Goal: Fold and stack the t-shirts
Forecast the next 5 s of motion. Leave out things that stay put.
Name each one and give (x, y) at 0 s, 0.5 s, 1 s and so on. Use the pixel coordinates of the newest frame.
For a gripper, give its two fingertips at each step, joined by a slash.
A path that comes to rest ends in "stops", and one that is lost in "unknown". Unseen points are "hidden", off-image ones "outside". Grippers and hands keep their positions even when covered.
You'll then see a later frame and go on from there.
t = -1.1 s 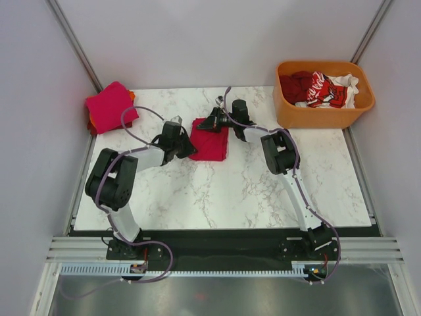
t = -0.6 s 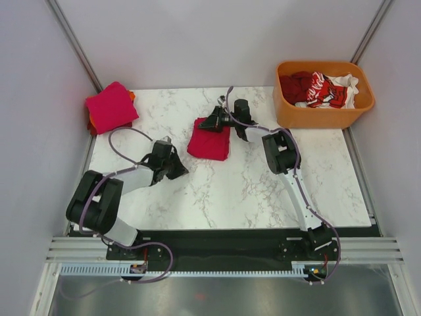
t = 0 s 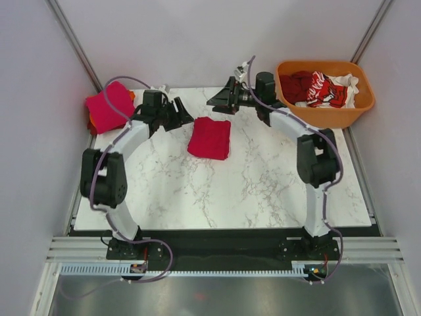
folded red t-shirt: (210, 138) (210, 139) (214, 140) (207, 138) (179, 118) (150, 104) (114, 100) (105, 105) (103, 107) stops
robot's left gripper: (182, 125)/(194, 120) (193, 133)/(202, 129) (209, 136)/(209, 136) (201, 130)/(201, 130) (178, 114)/(178, 114) (148, 85)/(148, 85) (106, 83)/(106, 83) (95, 97)/(104, 86) (81, 114)/(91, 101) (79, 103)/(79, 102) (86, 88)/(86, 88)
robot's right gripper: (208, 104)/(213, 110) (228, 152)/(237, 157) (229, 152)/(238, 156) (230, 149)/(239, 152) (231, 151)/(240, 154) (232, 153)/(240, 156) (231, 154)/(240, 158) (229, 159)/(239, 163) (227, 161)/(236, 164) stops

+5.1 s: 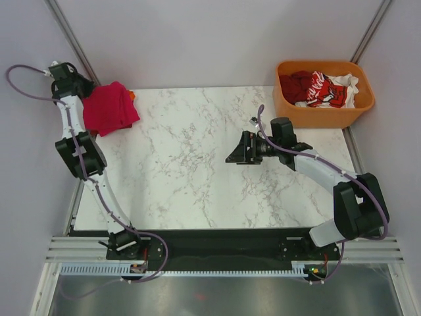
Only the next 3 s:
robot's left gripper: (96, 86)/(96, 86) (108, 91)/(109, 89) (111, 86)/(115, 73) (109, 57)/(111, 41) (133, 80)/(136, 63) (143, 111)/(161, 107) (124, 145)/(147, 141)
robot's right gripper: (227, 161)/(236, 163) (227, 162)/(238, 163) (228, 162)/(239, 163) (229, 159)/(239, 157) (232, 163)/(246, 160) (238, 163)/(252, 158) (240, 158)/(256, 154)

